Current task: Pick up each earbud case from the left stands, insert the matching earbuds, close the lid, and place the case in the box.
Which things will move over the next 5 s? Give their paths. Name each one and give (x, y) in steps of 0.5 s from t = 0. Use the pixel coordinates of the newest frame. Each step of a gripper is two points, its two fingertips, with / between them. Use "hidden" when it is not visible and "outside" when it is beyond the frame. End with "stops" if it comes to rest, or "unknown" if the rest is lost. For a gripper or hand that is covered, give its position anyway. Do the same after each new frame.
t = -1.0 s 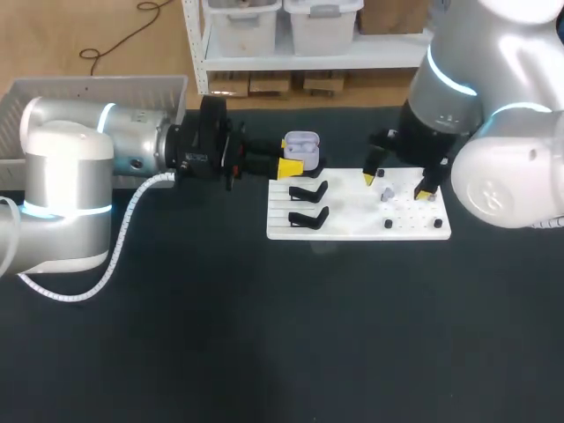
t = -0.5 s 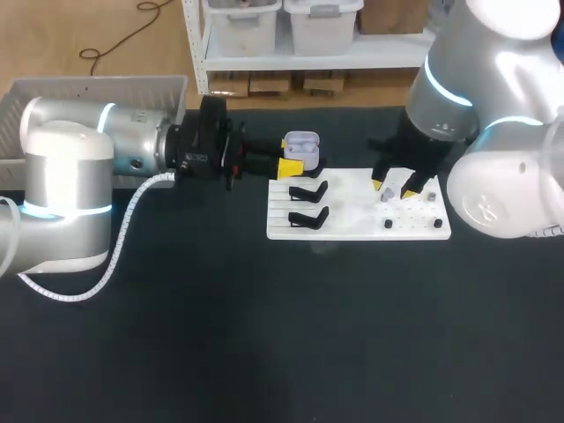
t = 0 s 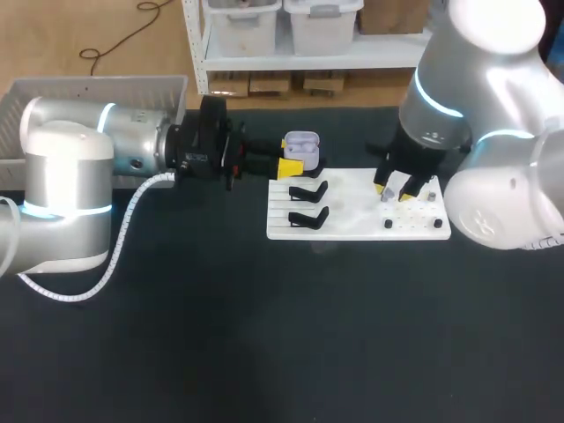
lavender earbud: (388, 194) (388, 194) (388, 193) (387, 190) (388, 176) (380, 155) (355, 147) (330, 139) (313, 133) (312, 132) (308, 134)
robot's right gripper: (383, 192)/(401, 198) (384, 195)/(403, 202) (384, 193)/(399, 199) (385, 195)/(394, 198) (384, 178)/(393, 180) (384, 152)/(394, 153) (354, 134)/(365, 132) (317, 137)/(327, 134) (306, 134)/(316, 131) (303, 132)/(312, 129) (301, 136)/(309, 132)

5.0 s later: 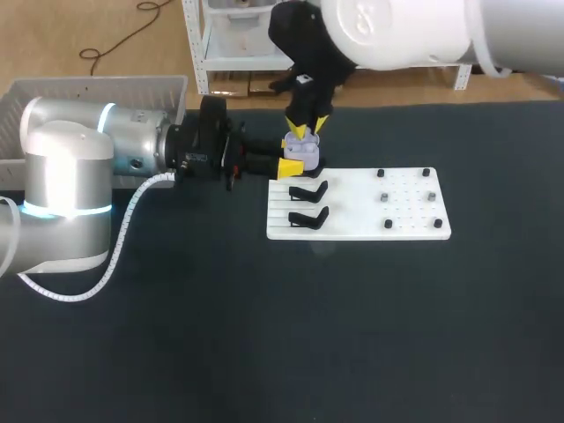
lavender earbud case: (301, 152) (301, 152) (301, 152) (302, 153) (302, 153) (302, 152) (301, 152) (301, 152) (290, 147) (230, 108) (182, 77)
lavender earbud: (308, 134) (304, 137) (301, 138) (299, 142) (297, 144) (296, 146) (295, 146) (295, 146) hidden hidden hidden
robot's left gripper: (303, 155)/(302, 165) (303, 155)/(302, 165) (303, 155)/(302, 165) (303, 155)/(302, 165) (303, 155)/(302, 165) (303, 155)/(302, 165) (303, 155)/(302, 165) (303, 155)/(302, 165) (303, 155)/(302, 164) (260, 110)/(261, 119) (163, 72)/(169, 80)
robot's right gripper: (301, 136)/(309, 132) (298, 139)/(307, 136) (295, 139)/(304, 136) (294, 143)/(302, 139) (286, 146)/(308, 138) (294, 111)/(348, 100) (301, 124)/(357, 121) (301, 137)/(358, 132) (304, 102)/(363, 97) (329, 97)/(385, 95) (335, 105)/(391, 102)

